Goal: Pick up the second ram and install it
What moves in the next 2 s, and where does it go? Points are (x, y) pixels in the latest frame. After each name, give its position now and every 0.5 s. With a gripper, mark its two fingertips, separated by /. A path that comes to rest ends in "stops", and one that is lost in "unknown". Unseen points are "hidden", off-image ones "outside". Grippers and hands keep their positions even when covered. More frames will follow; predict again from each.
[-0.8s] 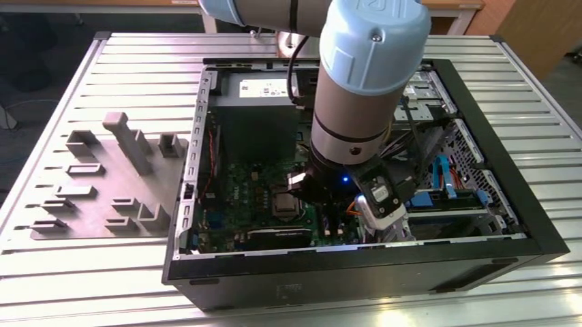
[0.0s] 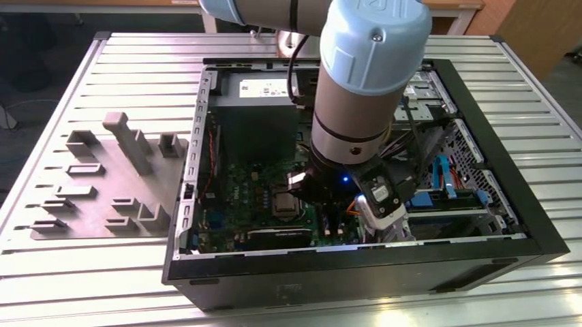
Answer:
gripper: (325, 211)/(325, 211) (326, 207)/(326, 207) (326, 205)/(326, 205) (325, 199)/(325, 199) (324, 194)/(324, 194)

